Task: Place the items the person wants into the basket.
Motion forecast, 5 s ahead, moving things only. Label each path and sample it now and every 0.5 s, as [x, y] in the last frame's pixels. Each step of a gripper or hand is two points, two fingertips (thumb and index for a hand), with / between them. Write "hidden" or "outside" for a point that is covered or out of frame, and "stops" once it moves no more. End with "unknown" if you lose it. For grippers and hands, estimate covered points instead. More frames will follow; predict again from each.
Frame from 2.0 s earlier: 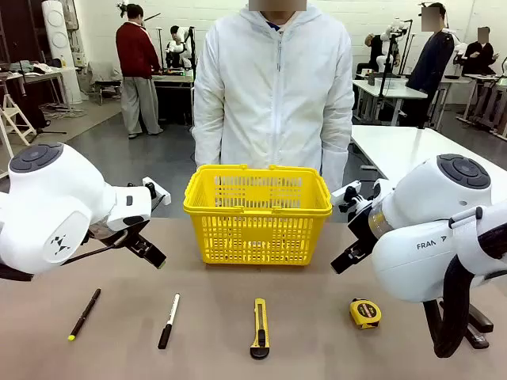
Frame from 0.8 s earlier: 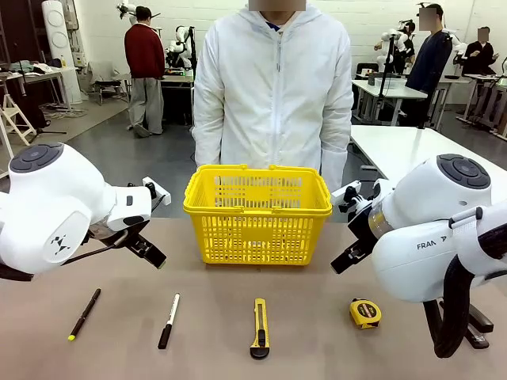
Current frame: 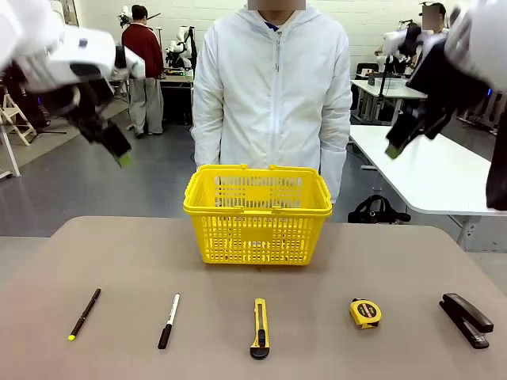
person's hand: outside outside outside outside [325, 207]/[330, 215] [394, 226]/[423, 242] [412, 240]/[446, 260] [413, 242]/[446, 264] stops
robot's left gripper: [126, 159]/[97, 137] [125, 138]/[95, 116] [105, 130]/[79, 114] outside outside stops
robot's right gripper: [427, 133]/[391, 150] [426, 118]/[387, 134] [444, 109]/[410, 119] outside outside outside outside outside outside outside/[490, 270] outside/[481, 287]

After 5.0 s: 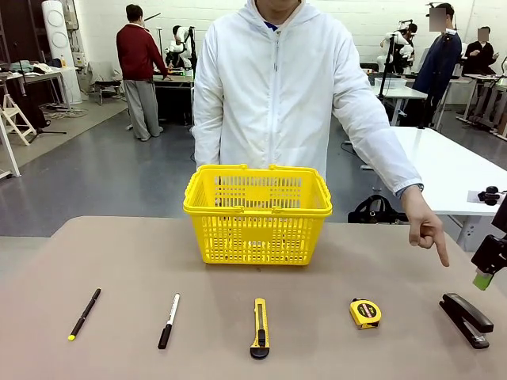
black stapler: [467, 320] [467, 320] [467, 320] [467, 320] [467, 320] [467, 320] [480, 305] [481, 233] [397, 175] [312, 165] [294, 162]
person's hand: [414, 245]/[447, 266] [412, 246]/[445, 267] [411, 247]/[444, 268] [411, 248]/[443, 269] [410, 248]/[442, 269] [410, 247]/[441, 268] [358, 208]/[372, 217] outside outside outside outside
robot's right gripper: outside/[481, 287] outside/[479, 289] [500, 316]/[461, 317] [494, 320]/[456, 321] [475, 332]/[474, 332] [479, 331]/[473, 331] [492, 324]/[478, 325] outside/[505, 247] [386, 172]/[377, 178] [307, 170]/[301, 174] [306, 167]/[300, 171]

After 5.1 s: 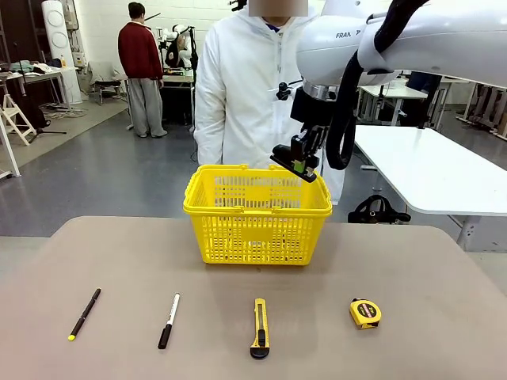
black stapler: [294, 162] [282, 169] [262, 190] [261, 202] [265, 228] [267, 243] stops
robot's right gripper: [306, 168]/[299, 171] [293, 173]/[289, 178] [272, 192]/[271, 198] [272, 203]/[270, 210] [273, 197]/[270, 208] [274, 193]/[271, 205] [329, 138]/[315, 154] [423, 189]/[397, 207] [437, 210]/[409, 225] [448, 202]/[419, 216] outside

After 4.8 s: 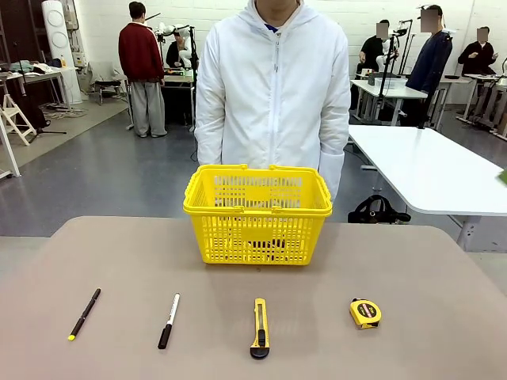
person's hand: outside outside outside outside outside [343, 220]/[353, 235] [342, 247]/[364, 272] [340, 247]/[361, 271] stops
robot's right gripper: outside/[497, 182] outside outside outside outside outside outside outside [426, 232]/[391, 236] [420, 241]/[383, 246] [420, 244]/[382, 249]

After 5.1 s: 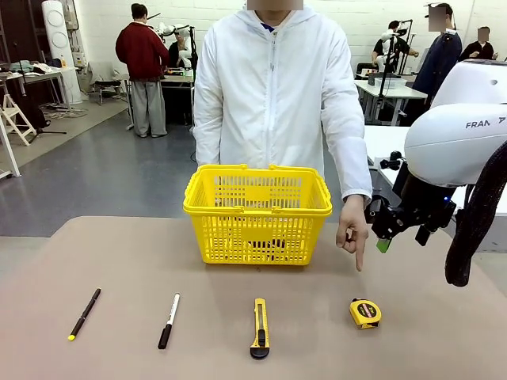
yellow tape measure: [365, 313] [365, 313] [365, 313] [365, 313] [365, 313] [365, 313] [367, 314] [366, 309] [382, 248] [351, 183] [304, 175]
robot's right gripper: [420, 244]/[382, 249] [409, 271]/[372, 280] [389, 293]/[353, 304] [381, 308]/[347, 319] [384, 307]/[350, 317] [374, 316]/[360, 320] [369, 318]/[365, 319] [376, 311]/[354, 318] [404, 246]/[379, 255] [367, 176]/[343, 185] [307, 172]/[290, 179]

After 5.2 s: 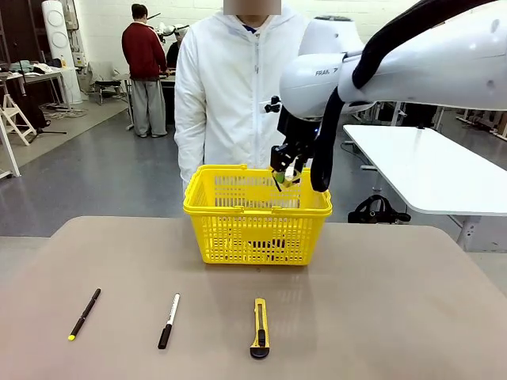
yellow tape measure: [288, 177] [282, 212] [276, 248] stops
robot's right gripper: [297, 175]/[280, 181] [288, 196]/[273, 202] [287, 202]/[269, 210] [289, 199]/[268, 208] [320, 169]/[294, 180] [487, 165]/[443, 179] outside/[500, 223] outside/[505, 215] outside outside outside

